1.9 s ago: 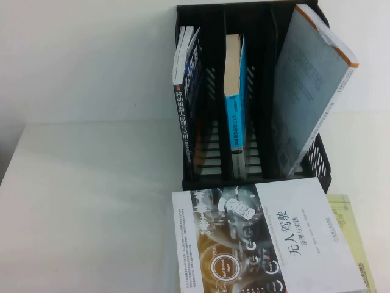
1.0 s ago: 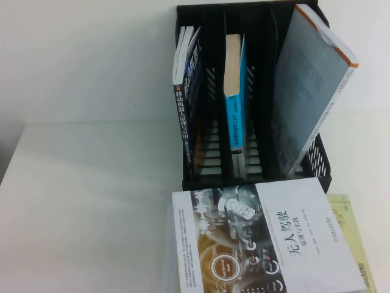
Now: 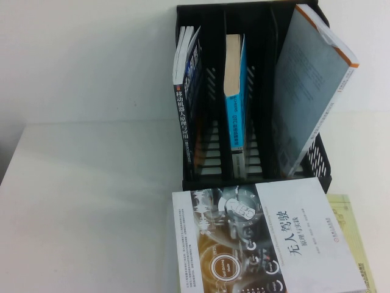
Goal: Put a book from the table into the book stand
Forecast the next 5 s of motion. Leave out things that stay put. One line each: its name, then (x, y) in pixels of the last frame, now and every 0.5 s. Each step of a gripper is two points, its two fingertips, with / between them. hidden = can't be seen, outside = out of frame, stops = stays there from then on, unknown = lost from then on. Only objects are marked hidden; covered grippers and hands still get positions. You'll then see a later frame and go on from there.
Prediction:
white book with dashboard cover picture: (259, 241) (259, 241) (259, 241) (246, 239) (234, 238) (232, 237) (218, 237) (205, 237) (207, 236) (196, 220) (164, 146)
robot's left gripper: outside (65, 215)/(65, 215) (129, 223)/(135, 218) (141, 236)/(156, 221) (143, 233)/(160, 218) (159, 250)/(178, 231) (164, 256)/(183, 236) (164, 259)/(180, 245) (172, 260)/(176, 256) (166, 227)/(170, 224) (140, 137)/(145, 133)
robot's right gripper: outside outside (362, 228)/(362, 228) (339, 243)/(339, 243) (323, 242)/(323, 242) (322, 241)/(322, 241) (309, 241)/(309, 241) (290, 236)/(290, 236) (297, 233)/(297, 233) (343, 174)/(343, 174) (326, 188)/(326, 188)

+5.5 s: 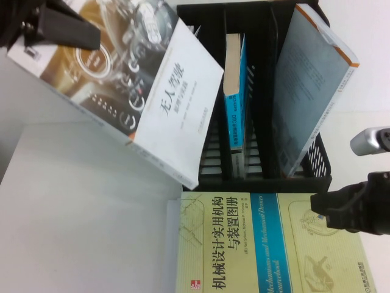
white book with dashboard cover picture: (131, 72) (135, 59) (158, 45) (183, 81) (188, 85) (193, 94) (198, 102) stops
robot's left gripper: (98, 24)/(104, 20) (104, 14)/(109, 9) outside (170, 33)/(177, 29) (192, 48)/(198, 47) (189, 30)/(217, 28) outside outside outside (18, 192)/(19, 192) outside
robot's right gripper: (314, 199)/(314, 199) (308, 207)/(308, 207) (309, 206)/(309, 206) (309, 206)/(309, 206) (308, 207)/(308, 207) (309, 209)/(309, 209) (324, 262)/(324, 261) outside outside outside outside

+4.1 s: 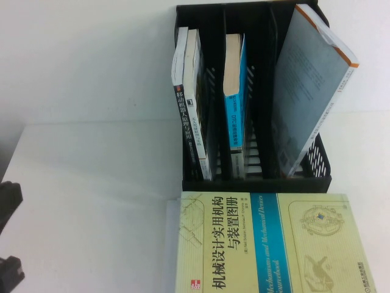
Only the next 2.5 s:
robot's left gripper: (10, 176)/(11, 177) outside outside outside outside outside

